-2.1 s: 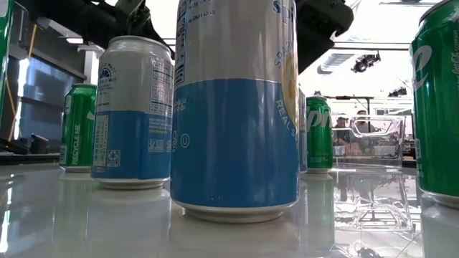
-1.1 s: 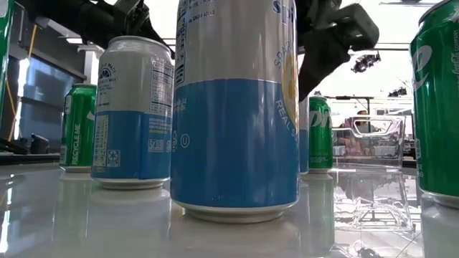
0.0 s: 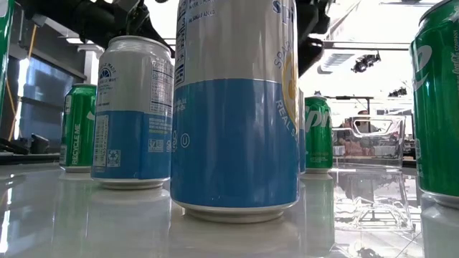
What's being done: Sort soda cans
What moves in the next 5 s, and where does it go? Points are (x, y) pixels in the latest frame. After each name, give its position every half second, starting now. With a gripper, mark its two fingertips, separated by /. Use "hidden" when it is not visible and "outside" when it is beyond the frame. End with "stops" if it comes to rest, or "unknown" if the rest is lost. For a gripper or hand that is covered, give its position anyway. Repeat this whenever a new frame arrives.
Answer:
blue and white Spindrift can: (283, 130) (283, 130) (283, 130) (284, 130) (285, 130) (283, 128) (316, 65) (344, 78) (346, 110) (348, 136) (349, 137)
robot's right gripper: (274, 71)/(284, 88) (259, 86)/(278, 100) (268, 86)/(265, 91) (260, 51)/(276, 68) (269, 98)/(286, 103) (279, 99)/(281, 99) (333, 20)/(328, 26) (338, 74)/(337, 75) (344, 107)/(340, 112) (345, 120)/(339, 123) (341, 106)/(333, 111)

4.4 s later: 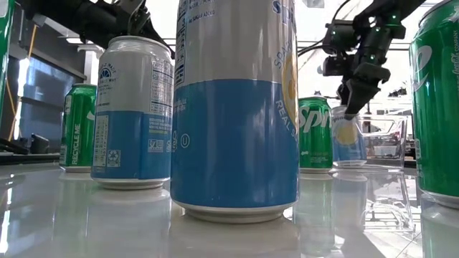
blue and white Spindrift can: hidden hidden hidden hidden hidden hidden (387, 105) (381, 109) (385, 119) (387, 123) (376, 124)
robot's right gripper: (346, 120)/(340, 123) (343, 113)/(335, 117) (332, 73)/(326, 80) outside/(359, 28) outside/(404, 47) outside/(414, 92) (434, 70)/(377, 88) (380, 73)/(352, 89) (409, 82)/(350, 87) (418, 99)/(355, 110) (411, 76)/(350, 92)

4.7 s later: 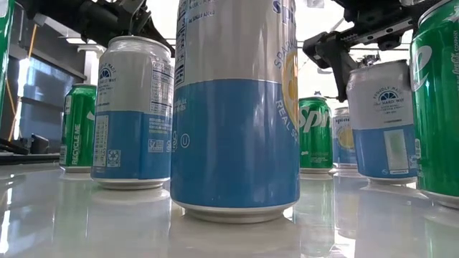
blue and white Spindrift can: (384, 123) (371, 124) (357, 126) (349, 128) (349, 128) (349, 128) (348, 128) (357, 127) (355, 127) (351, 128) (351, 128)
robot's right gripper: (411, 88)/(348, 101) (400, 74)/(345, 92) (372, 86)/(329, 96) (358, 81)/(320, 91) (357, 17)/(329, 51) (355, 42)/(339, 57) (338, 82)/(337, 82) (388, 80)/(387, 80) (377, 61)/(357, 66) (347, 49)/(340, 73) (328, 73)/(332, 85)

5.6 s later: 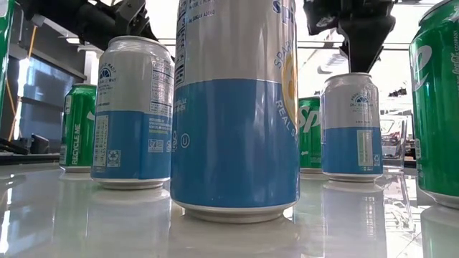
blue and white Spindrift can: (351, 128) (354, 127) (353, 128) (353, 130) (353, 130) (353, 130) (353, 130) (353, 129) (365, 101) (379, 69) (377, 81)
robot's left gripper: (166, 78)/(174, 64) (167, 85)/(175, 72) stops
robot's right gripper: (353, 84)/(352, 91) (346, 95)/(346, 95) (330, 95)/(329, 95) (327, 68)/(312, 69) (344, 41)/(336, 61) (338, 73)/(338, 84) (348, 105)/(345, 113) (349, 102)/(341, 108) (370, 59)/(363, 69) (373, 44)/(369, 48) (362, 53)/(364, 55)

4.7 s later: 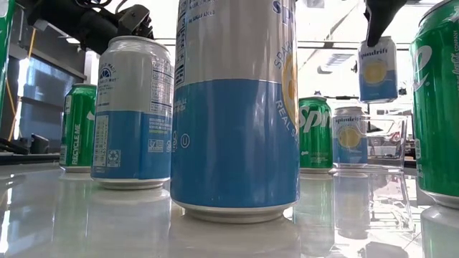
blue and white Spindrift can: (378, 70) (377, 90) (379, 108) (383, 124) (386, 138) stops
robot's left gripper: (166, 87)/(175, 74) (166, 87)/(175, 74) (167, 87)/(176, 74) (167, 87)/(176, 74) (167, 87)/(176, 73) (172, 75)/(180, 61) (157, 35)/(165, 21) (174, 31)/(180, 10) (183, 75)/(198, 63) (162, 95)/(178, 88) (166, 111)/(183, 109)
robot's right gripper: (368, 47)/(367, 50) (365, 70)/(366, 71) (368, 89)/(369, 91) (379, 116)/(379, 117) (374, 108)/(376, 110) (329, 55)/(335, 61) (296, 1)/(293, 25) (289, 6)/(285, 30) (290, 4)/(286, 30) (291, 8)/(286, 33) (291, 10)/(286, 35)

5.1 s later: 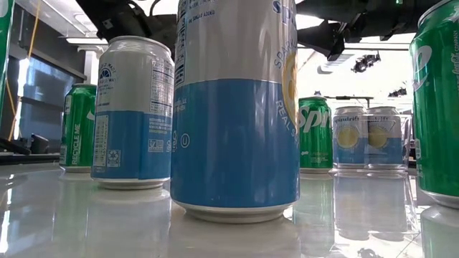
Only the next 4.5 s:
robot's left gripper: (168, 110)/(183, 108) (201, 93)/(209, 87) (240, 104)/(251, 100) (230, 88)/(240, 74) (169, 60)/(182, 55) (163, 63)/(178, 60) (164, 67)/(178, 67) stops
robot's right gripper: (291, 10)/(286, 35) outside/(295, 14) (303, 1)/(298, 28) outside/(278, 26) (227, 48)/(220, 59) (254, 80)/(234, 87) (244, 99)/(227, 103) (237, 104)/(222, 108) (233, 77)/(228, 83) (294, 44)/(298, 47)

